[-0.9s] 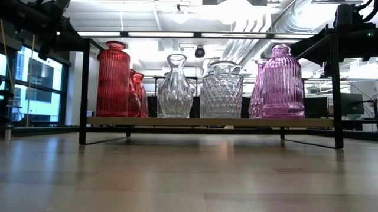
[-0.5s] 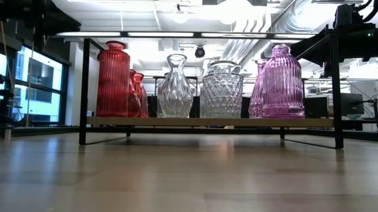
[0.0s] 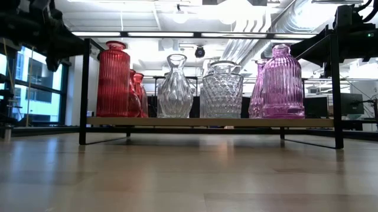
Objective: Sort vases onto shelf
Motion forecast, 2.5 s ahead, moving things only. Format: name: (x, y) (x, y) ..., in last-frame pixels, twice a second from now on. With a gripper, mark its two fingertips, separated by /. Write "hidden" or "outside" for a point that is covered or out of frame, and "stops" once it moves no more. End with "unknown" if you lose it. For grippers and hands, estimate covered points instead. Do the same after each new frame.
robot's left gripper: (90, 43)/(90, 39) (90, 70)/(90, 66) stops

